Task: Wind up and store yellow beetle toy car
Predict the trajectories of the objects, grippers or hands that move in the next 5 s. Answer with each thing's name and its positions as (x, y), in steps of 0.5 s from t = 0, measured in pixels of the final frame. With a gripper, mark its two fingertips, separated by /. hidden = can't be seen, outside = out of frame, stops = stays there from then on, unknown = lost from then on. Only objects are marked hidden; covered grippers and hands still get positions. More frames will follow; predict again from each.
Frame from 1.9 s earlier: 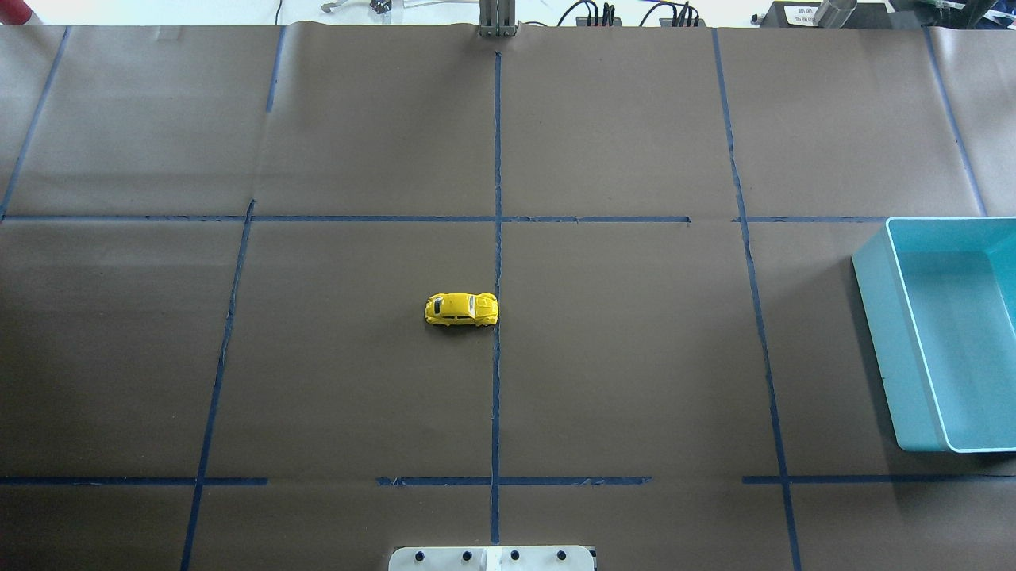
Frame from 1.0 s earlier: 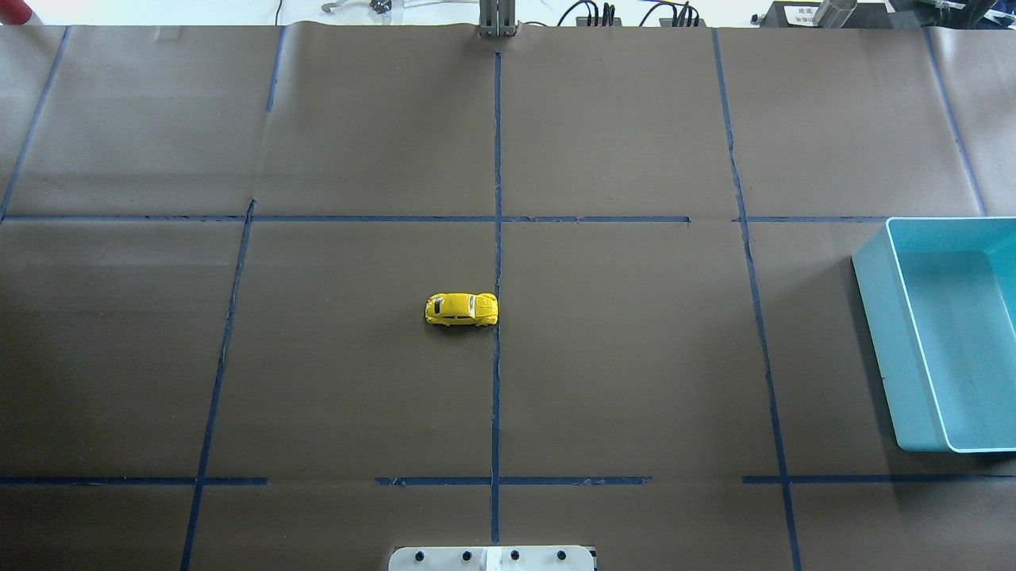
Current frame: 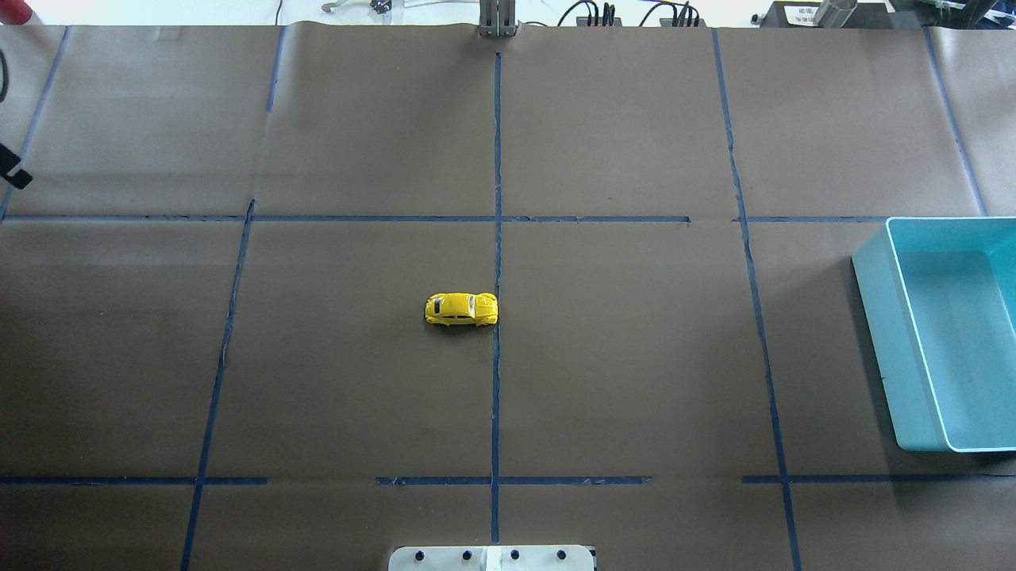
robot's left gripper: outside/(46, 177) (154, 143)/(189, 176) (325, 206)/(347, 252) (440, 228)/(458, 282) (490, 243)/(490, 300) (498, 261)/(491, 319) (487, 271)/(481, 328) (481, 276)/(476, 332) (479, 281)/(475, 335) (478, 291)/(475, 328) (483, 293)/(480, 324)

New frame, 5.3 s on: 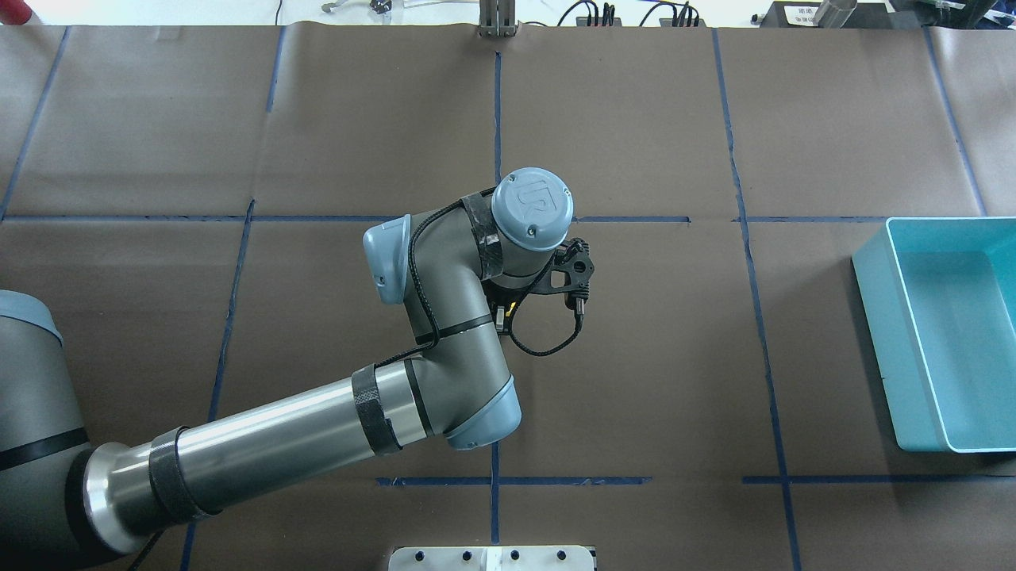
yellow beetle toy car: (483, 301) (497, 298) (510, 294) (509, 296) (507, 298) (505, 300) (502, 302) (497, 303) (492, 303) (486, 303) (477, 305)
robot's left gripper: (493, 289)/(491, 320) (516, 284)/(513, 315) (526, 278)/(523, 309) (522, 277)/(521, 308) (520, 284)/(517, 314) (519, 285)/(516, 316) (516, 286)/(515, 316) (512, 286)/(510, 317) (506, 287)/(505, 317) (501, 287)/(500, 317) (493, 289)/(491, 319)

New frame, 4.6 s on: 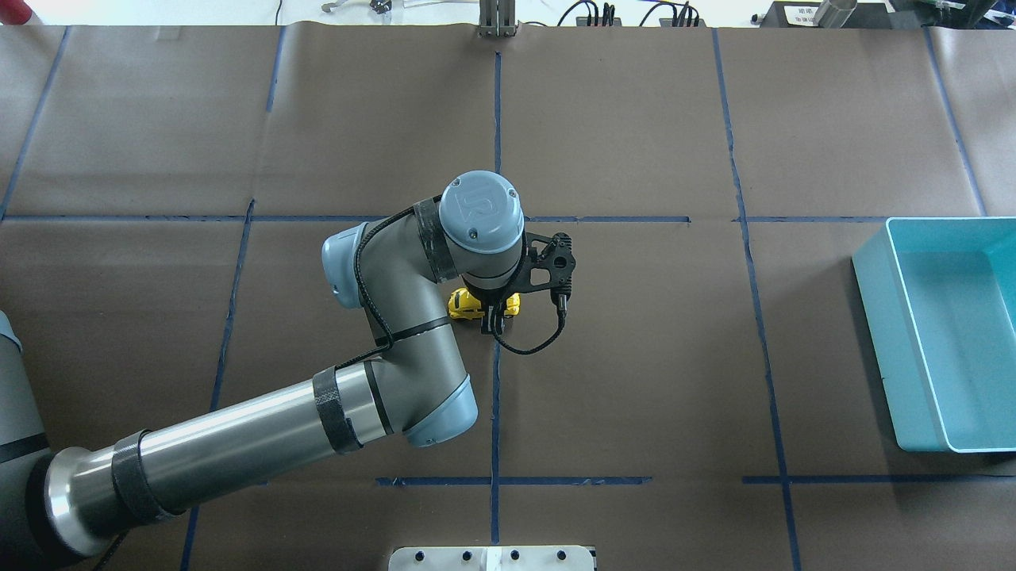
yellow beetle toy car: (484, 303) (474, 306) (465, 308) (455, 311) (441, 309) (436, 311) (428, 314) (417, 317) (408, 320) (400, 322) (395, 323)
robot's left gripper: (500, 287)/(498, 318) (491, 290)/(489, 320) (481, 291)/(479, 321) (468, 294)/(466, 324) (457, 293)/(455, 323) (451, 296)/(449, 326) (443, 299)/(441, 329) (435, 301)/(432, 331) (425, 304)/(423, 334) (417, 306)/(414, 337) (412, 307)/(409, 337)

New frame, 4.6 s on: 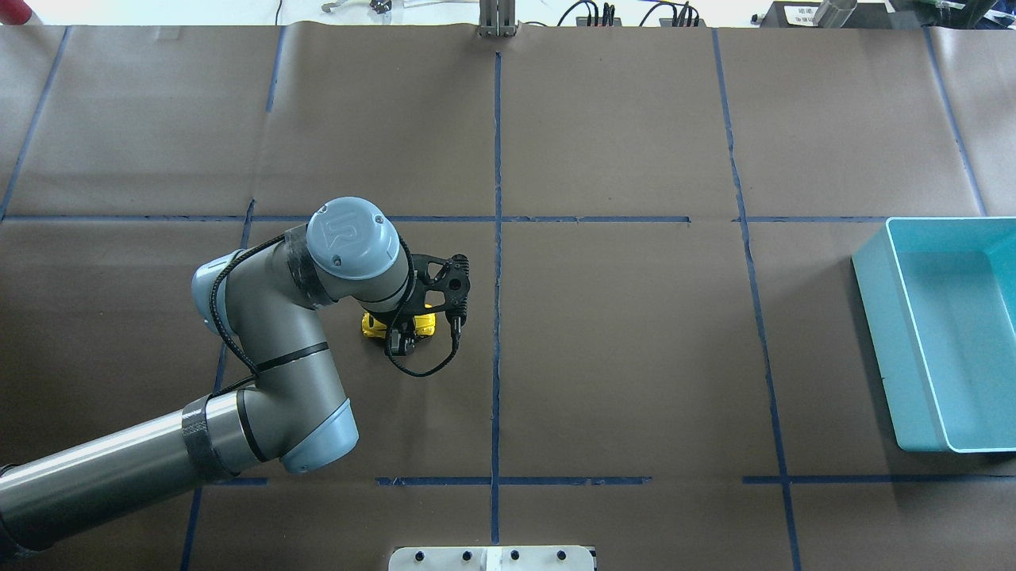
yellow beetle toy car: (398, 322) (394, 323) (390, 324) (387, 325) (387, 325) (416, 325) (549, 322) (690, 317) (818, 312) stops
robot's left gripper: (416, 306)/(413, 337) (410, 307)/(407, 338) (409, 308)/(406, 338) (405, 309)/(402, 339) (405, 309)/(402, 340) (405, 309)/(402, 341) (404, 296)/(398, 352) (405, 295)/(399, 352) (404, 295)/(399, 351) (391, 281)/(388, 338) (304, 245)/(313, 304)

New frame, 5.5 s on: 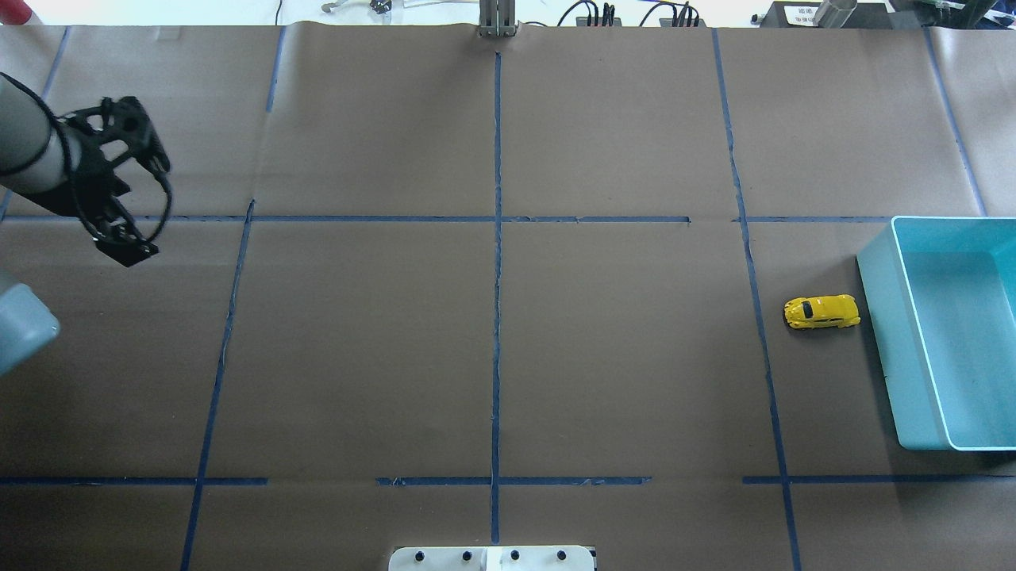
robot's left gripper: (134, 195)/(160, 252) outside outside outside outside outside outside outside stops
robot's right gripper: outside outside (947, 259)/(984, 219) (867, 307)/(890, 256) (844, 321)/(847, 260) (818, 328)/(813, 268) (821, 336)/(805, 278) (818, 334)/(798, 279) (821, 335)/(800, 280) (822, 337)/(802, 284) (814, 329)/(800, 293)

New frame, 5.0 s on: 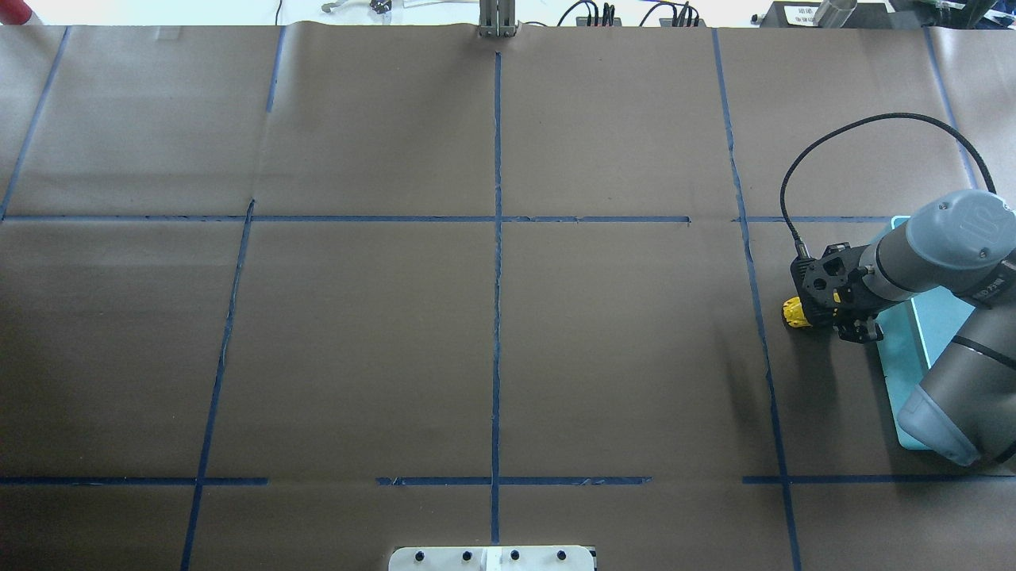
yellow beetle toy car: (821, 311) (816, 305) (916, 315) (997, 327) (1001, 335) (979, 340) (960, 343) stops
robot's right gripper: (815, 331)/(800, 291) (811, 318)/(802, 290) (893, 314)/(883, 282) (1004, 345)/(990, 313) (992, 348)/(983, 318) (963, 352)/(955, 324) (949, 355)/(941, 327) (953, 362)/(939, 319) (975, 360)/(960, 301) outside outside

